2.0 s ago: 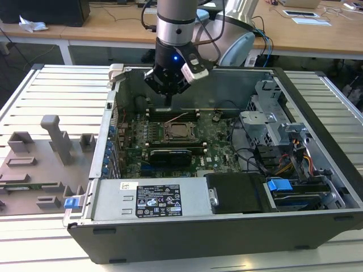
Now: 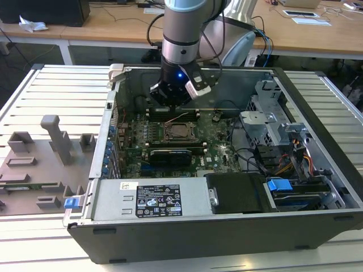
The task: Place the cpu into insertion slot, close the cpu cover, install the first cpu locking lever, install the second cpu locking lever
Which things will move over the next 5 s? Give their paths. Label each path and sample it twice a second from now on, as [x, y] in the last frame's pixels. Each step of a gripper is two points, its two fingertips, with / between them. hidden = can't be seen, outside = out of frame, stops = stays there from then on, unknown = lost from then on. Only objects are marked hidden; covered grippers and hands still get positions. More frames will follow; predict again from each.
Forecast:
gripper: [173, 116]/[173, 116] [177, 117]/[177, 117] [180, 118]/[179, 118] [182, 119]/[182, 119] [183, 120]/[183, 120] [184, 121]/[184, 121] [185, 121]/[185, 121] [186, 119]/[185, 119] [186, 124]/[185, 124] [186, 129]/[185, 129] [186, 129]/[186, 129]

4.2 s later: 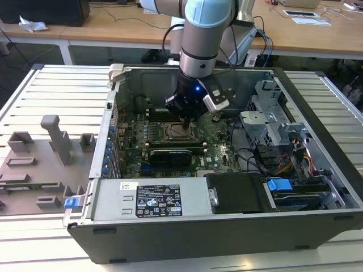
gripper: [186, 126]/[185, 126] [186, 130]/[185, 130] [186, 128]/[186, 128] [187, 122]/[186, 122] [187, 117]/[187, 117] [187, 115]/[187, 115] [187, 115]/[187, 115] [187, 115]/[187, 115] [184, 115]/[184, 115] [183, 117]/[183, 117] [182, 122]/[181, 122]

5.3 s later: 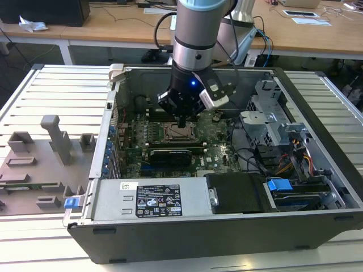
gripper: [181, 125]/[181, 125] [181, 132]/[181, 132] [178, 133]/[178, 133] [173, 136]/[173, 136] [173, 139]/[172, 139] [167, 142]/[167, 142] [163, 140]/[162, 140] stops

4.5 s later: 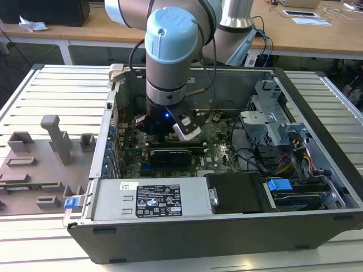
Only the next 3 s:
gripper: [162, 140]/[161, 140] [162, 140]/[161, 140] [166, 137]/[166, 137] [176, 136]/[176, 136] [188, 134]/[187, 134] [190, 131]/[190, 131] [191, 127]/[190, 127]

